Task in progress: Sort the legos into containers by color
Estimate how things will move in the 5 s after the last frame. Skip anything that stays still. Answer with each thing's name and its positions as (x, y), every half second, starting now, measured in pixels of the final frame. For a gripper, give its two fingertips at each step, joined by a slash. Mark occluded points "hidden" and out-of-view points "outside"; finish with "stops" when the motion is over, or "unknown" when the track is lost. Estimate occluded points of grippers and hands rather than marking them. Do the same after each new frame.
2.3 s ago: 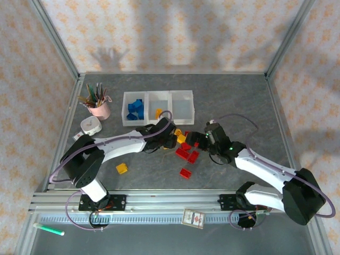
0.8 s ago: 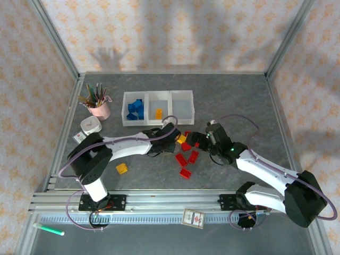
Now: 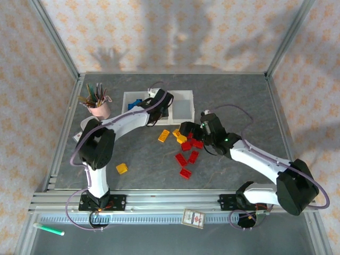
robot's left gripper: (155, 108)/(160, 108) (153, 106)/(163, 105) (154, 125)/(166, 125) (155, 137)/(168, 139) (157, 137)/(168, 139) (161, 137)/(167, 138) (159, 137)/(164, 137) (154, 118)/(159, 117) (155, 105)/(160, 104) (151, 106)/(161, 104) (136, 129)/(150, 126)
robot's right gripper: (182, 127)/(198, 132) (181, 126)/(197, 130) (182, 136)/(198, 139) (185, 142)/(201, 145) (186, 141)/(201, 144) (186, 141)/(201, 144) (185, 137)/(200, 141) (182, 130)/(197, 134) (181, 128)/(196, 132) (181, 127)/(196, 130) (173, 137)/(189, 137)

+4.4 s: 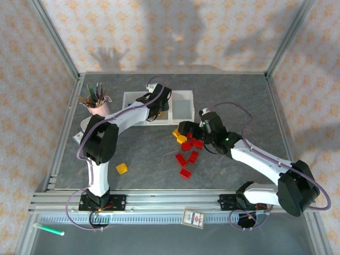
small yellow brick: (122, 168) (122, 168) (122, 168) (122, 168) hidden hidden hidden hidden hidden (163, 113) (163, 113)
robot's left gripper: (153, 104)/(163, 102) (139, 123)/(153, 120) (119, 151)/(136, 145) (112, 169)/(129, 160) (118, 168)/(128, 163) (124, 160)/(131, 156) (146, 121)/(154, 119) (151, 103)/(161, 101) (148, 103)/(163, 100) (159, 129)/(176, 126) (163, 137)/(179, 132)
robot's right gripper: (181, 126)/(196, 130) (176, 133)/(192, 134) (165, 148)/(182, 146) (162, 154)/(178, 151) (161, 153)/(177, 151) (163, 149)/(179, 148) (180, 129)/(196, 132) (186, 123)/(202, 128) (188, 124)/(204, 129) (193, 133)/(208, 138) (197, 132)/(212, 138)

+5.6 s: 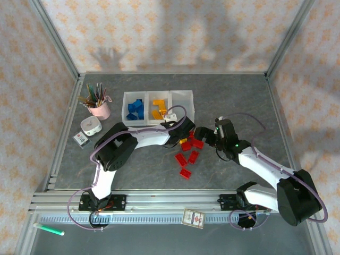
robot's left gripper: (169, 134)/(183, 130) (172, 133)/(180, 130) (170, 134)/(176, 132) (163, 125)/(169, 124) (158, 102)/(163, 101) (152, 102)/(164, 100) (166, 119)/(181, 119) (170, 137)/(187, 138) (174, 138)/(186, 139) (173, 140)/(180, 140) (169, 131)/(176, 131)
robot's right gripper: (197, 132)/(212, 138) (197, 132)/(212, 138) (197, 133)/(212, 139) (193, 130)/(208, 134) (190, 125)/(205, 130) (190, 125)/(205, 130) (196, 130)/(211, 135) (200, 135)/(215, 141) (200, 136)/(215, 141) (200, 136)/(215, 141) (198, 134)/(213, 139)

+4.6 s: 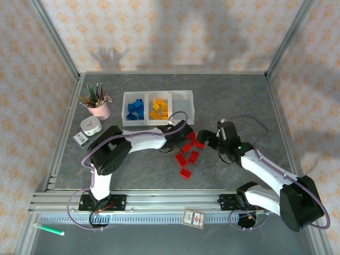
small red brick: (190, 135) (190, 135) hidden (190, 135) (190, 135) (190, 135) (190, 135) hidden hidden hidden (177, 110)
robot's left gripper: (172, 140)/(179, 140) (167, 127)/(174, 127) (151, 109)/(158, 107) (150, 105)/(161, 102) (148, 112)/(165, 109) (144, 137)/(162, 136) (146, 140)/(163, 138) (146, 141)/(163, 139) (148, 135)/(165, 132) (145, 125)/(161, 120) (145, 125)/(162, 120)
robot's right gripper: (200, 136)/(215, 141) (197, 133)/(212, 138) (185, 137)/(200, 140) (187, 131)/(203, 135) (191, 127)/(209, 130) (185, 131)/(202, 132) (185, 134)/(198, 134) (187, 135)/(194, 134) (182, 119)/(190, 118) (180, 104)/(188, 104) (179, 103)/(191, 104)

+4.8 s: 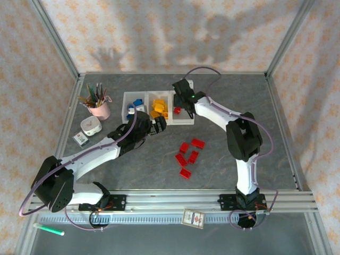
long red brick: (197, 143) (197, 143) (197, 143) hidden hidden hidden hidden hidden hidden (180, 104) (180, 104)
robot's left gripper: (145, 125)/(162, 120) (146, 125)/(162, 121) (151, 138)/(167, 135) (154, 140)/(170, 137) (154, 141)/(170, 138) (154, 140)/(170, 137) (150, 127)/(166, 123) (147, 123)/(163, 118) (147, 122)/(163, 118) (150, 133)/(167, 130) (145, 141)/(161, 137)
robot's right gripper: (179, 100)/(190, 100) (184, 109)/(198, 110) (193, 130)/(210, 134) (191, 139)/(208, 144) (193, 141)/(206, 145) (192, 136)/(202, 138) (181, 108)/(191, 110) (178, 101)/(192, 103) (182, 106)/(198, 108) (183, 127)/(200, 128) (176, 145)/(193, 144)

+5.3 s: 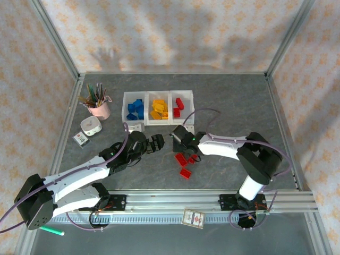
robot's left gripper: (144, 142)/(161, 138) (145, 142)/(161, 138) (145, 141)/(162, 137) (147, 127)/(164, 122) (147, 124)/(164, 119) (149, 125)/(166, 121) (153, 139)/(170, 138) (152, 145)/(168, 143) (151, 145)/(168, 143) (151, 145)/(167, 142) (149, 133)/(166, 130)
robot's right gripper: (178, 145)/(191, 145) (180, 145)/(187, 145) (180, 136)/(185, 136) (180, 105)/(186, 106) (177, 100)/(188, 100) (185, 112)/(199, 113) (188, 140)/(204, 142) (185, 153)/(203, 156) (187, 154)/(202, 158) (196, 157)/(202, 158) (193, 136)/(198, 137)

